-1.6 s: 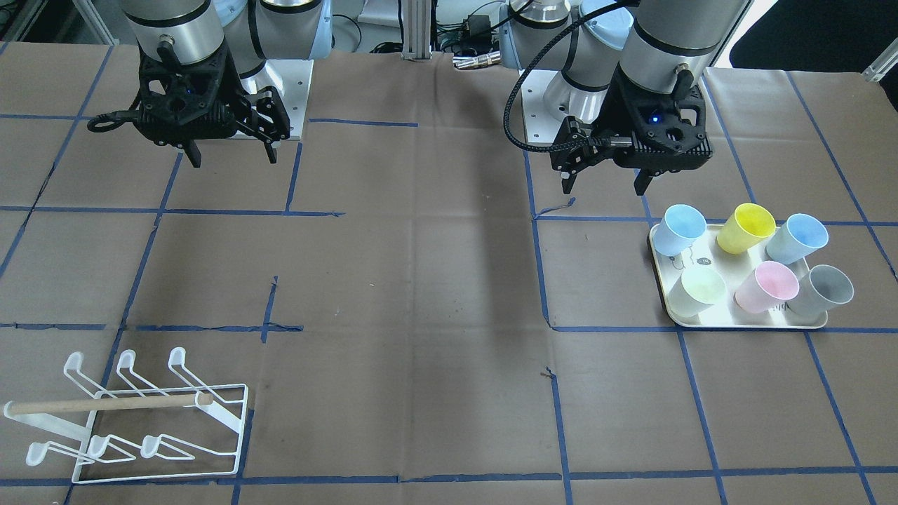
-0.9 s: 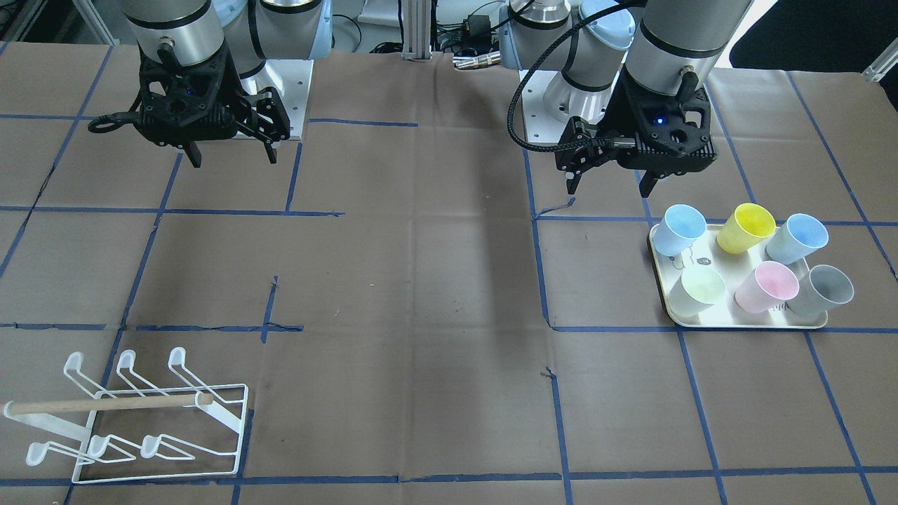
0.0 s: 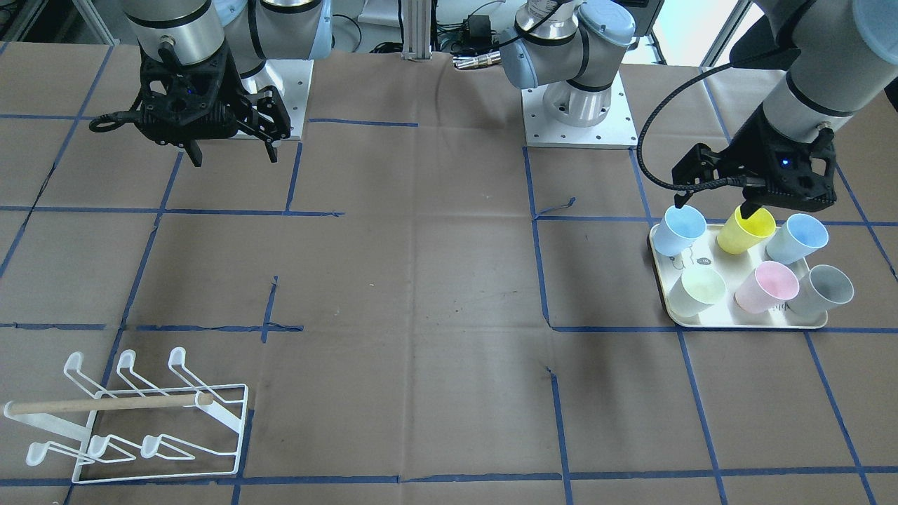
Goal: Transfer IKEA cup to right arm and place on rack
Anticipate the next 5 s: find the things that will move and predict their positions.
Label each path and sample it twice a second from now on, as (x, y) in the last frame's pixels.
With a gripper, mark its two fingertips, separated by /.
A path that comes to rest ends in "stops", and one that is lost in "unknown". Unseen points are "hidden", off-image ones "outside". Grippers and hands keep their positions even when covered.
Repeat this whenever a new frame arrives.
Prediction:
white cup: (697, 290) (697, 290) (697, 290) (697, 290) (697, 290) (697, 290) (716, 283) (748, 270) (781, 256) (737, 272) (663, 299)
robot's left gripper: (738, 214)/(678, 204) (737, 237)/(680, 231) (708, 263)/(657, 259) (703, 274)/(655, 272) (703, 278)/(657, 277) (699, 284)/(664, 282) (681, 282)/(678, 282) (714, 263)/(713, 263) (764, 238)/(762, 238) (752, 263)/(750, 262) (685, 311)/(683, 310)
robot's right gripper: (272, 159)/(204, 163) (273, 160)/(205, 164) (273, 160)/(206, 164) (273, 161)/(206, 165) (273, 161)/(206, 165) (274, 161)/(206, 165) (275, 161)/(208, 165) (275, 161)/(208, 165) (276, 163)/(209, 167) (292, 165)/(226, 173) (303, 167)/(236, 177)

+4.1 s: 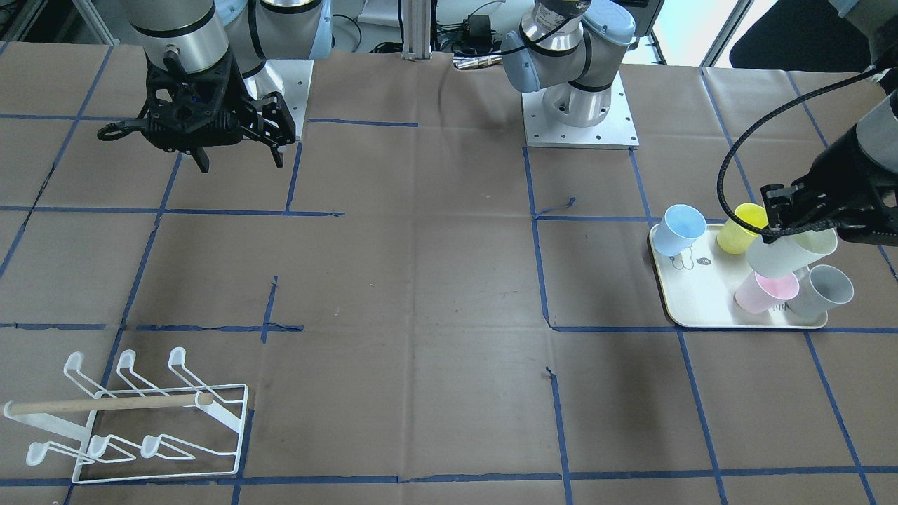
white cup: (790, 252) (716, 279) (642, 306) (570, 327) (510, 310) (456, 293) (438, 282) (428, 276) stops
robot's left gripper: (767, 238)/(765, 238) (736, 279)/(734, 278) (657, 315)/(655, 314) (546, 304)/(544, 303) (462, 276)/(460, 275) (438, 270)/(437, 269) (415, 254)/(413, 253) stops
robot's right gripper: (279, 164)/(212, 169) (294, 167)/(227, 176) (310, 167)/(244, 178) (341, 174)/(286, 194) (354, 168)/(320, 202) (332, 166)/(318, 198) (303, 195)/(301, 213) (255, 245)/(263, 251) (315, 250)/(313, 261) (343, 263)/(344, 273) (364, 279)/(365, 282)

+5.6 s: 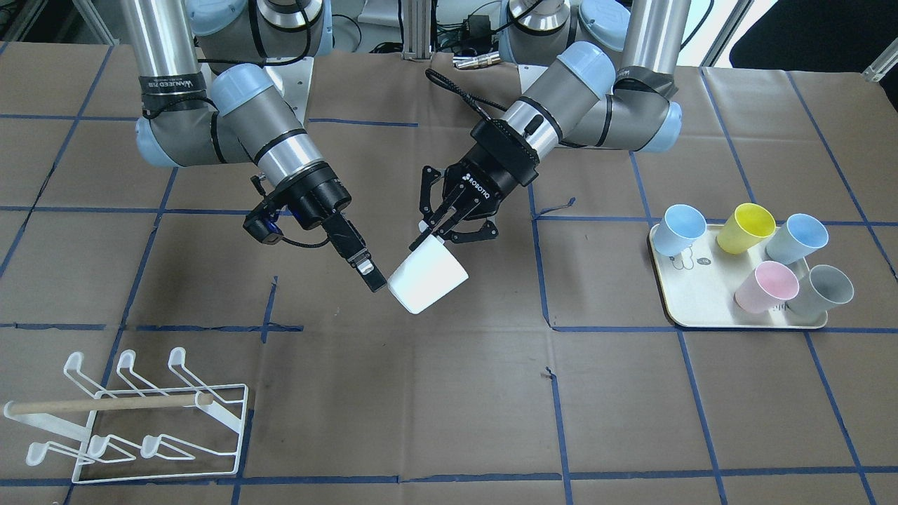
white cup: (428, 276) (428, 276) (428, 276) (428, 276) (428, 276) (428, 276) (429, 274) (426, 275) (418, 279) (361, 308) (285, 346)
robot's left gripper: (413, 253)/(411, 251) (412, 252)/(411, 251) (412, 252)/(410, 251) (411, 252)/(410, 251) (411, 252)/(410, 251) (412, 252)/(410, 251) (412, 252)/(410, 250) (421, 258)/(407, 246) (451, 263)/(403, 219) (522, 244)/(469, 207) (585, 243)/(528, 216)
robot's right gripper: (380, 288)/(380, 285) (380, 293)/(383, 289) (393, 289)/(393, 286) (406, 294)/(405, 289) (413, 296)/(410, 291) (415, 296)/(412, 291) (418, 298)/(416, 294) (419, 297)/(417, 293) (412, 301)/(410, 298) (368, 325)/(366, 325) (272, 369)/(255, 372)

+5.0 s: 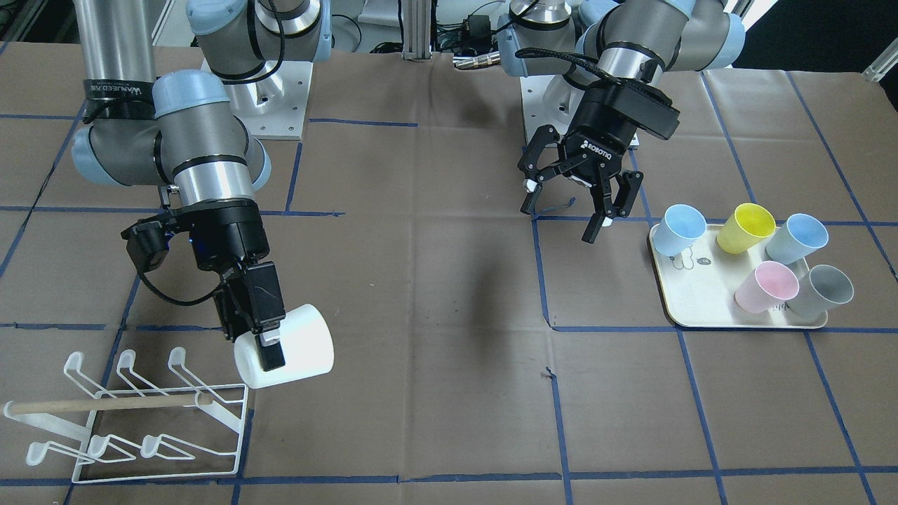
white cup: (285, 346) (191, 368) (121, 391) (113, 419) (105, 447) (114, 452) (122, 452) (130, 450) (146, 451) (165, 453) (164, 452)
robot's left gripper: (585, 243)/(528, 216) (623, 239)/(565, 224) (627, 201)/(568, 197) (631, 169)/(568, 169) (631, 168)/(568, 167) (633, 168)/(570, 167) (670, 169)/(611, 167) (729, 181)/(678, 178) (733, 187)/(684, 185) (711, 202)/(665, 201) (692, 221)/(647, 221)
robot's right gripper: (272, 369)/(255, 372) (155, 396)/(117, 389) (117, 403)/(70, 396) (114, 439)/(59, 433) (111, 461)/(55, 458) (119, 468)/(65, 465) (131, 467)/(79, 464) (138, 465)/(86, 461) (151, 459)/(82, 455) (144, 452)/(70, 448) (168, 437)/(91, 437)

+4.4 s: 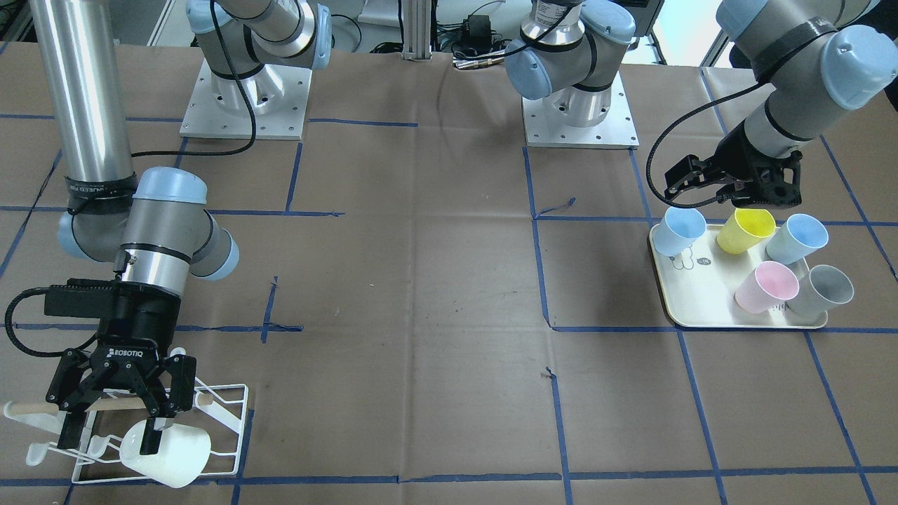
light blue cup: (679, 230) (678, 231) (677, 231) (680, 232) (689, 233) (698, 234) (738, 233) (802, 230) (774, 284) (731, 346) (655, 360)
robot's left gripper: (714, 199)/(667, 198) (693, 218)/(648, 218) (685, 228)/(641, 228) (685, 228)/(642, 228) (678, 229)/(652, 229) (674, 229)/(673, 229) (724, 215)/(722, 215) (786, 209)/(784, 209) (772, 268)/(770, 267) (725, 336)/(724, 336) (643, 337)/(641, 336)
robot's right gripper: (145, 454)/(71, 449) (158, 442)/(81, 440) (244, 390)/(161, 405) (321, 351)/(240, 381) (369, 318)/(305, 360) (383, 309)/(342, 347) (397, 309)/(372, 337) (409, 306)/(390, 330) (410, 306)/(391, 330) (409, 313)/(390, 335) (404, 317)/(386, 337)

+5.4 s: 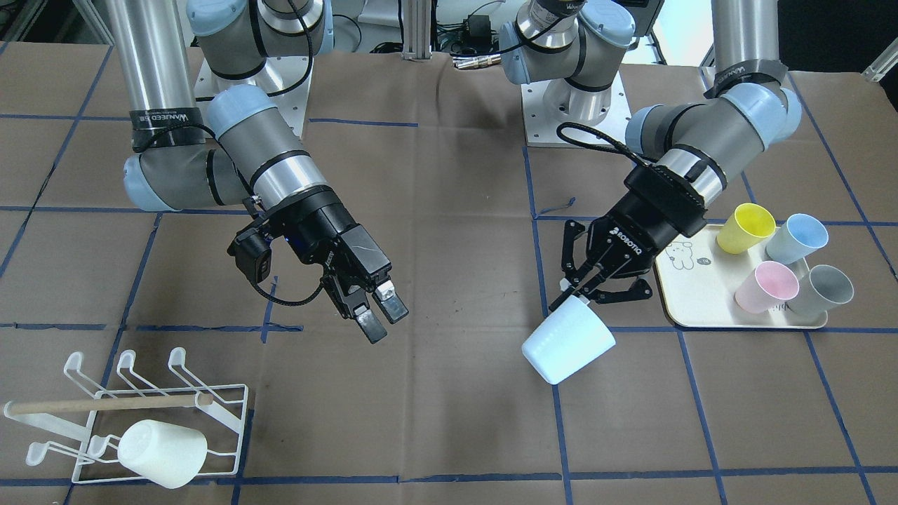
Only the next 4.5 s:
light blue cup: (568, 341) (526, 334) (507, 335) (487, 335) (482, 333) (479, 330) stops
robot's left gripper: (554, 313)/(553, 312) (506, 311)/(505, 310) (490, 316)/(488, 314) (474, 310)/(473, 309) (465, 303)/(464, 302) stops
robot's right gripper: (399, 318)/(381, 337) (397, 319)/(385, 332) (394, 322)/(392, 327) (398, 332)/(398, 335) (409, 342)/(407, 346) (436, 336)/(429, 340) (456, 331)/(447, 337) (466, 335)/(456, 340) (473, 338)/(461, 342) (477, 339)/(464, 343)

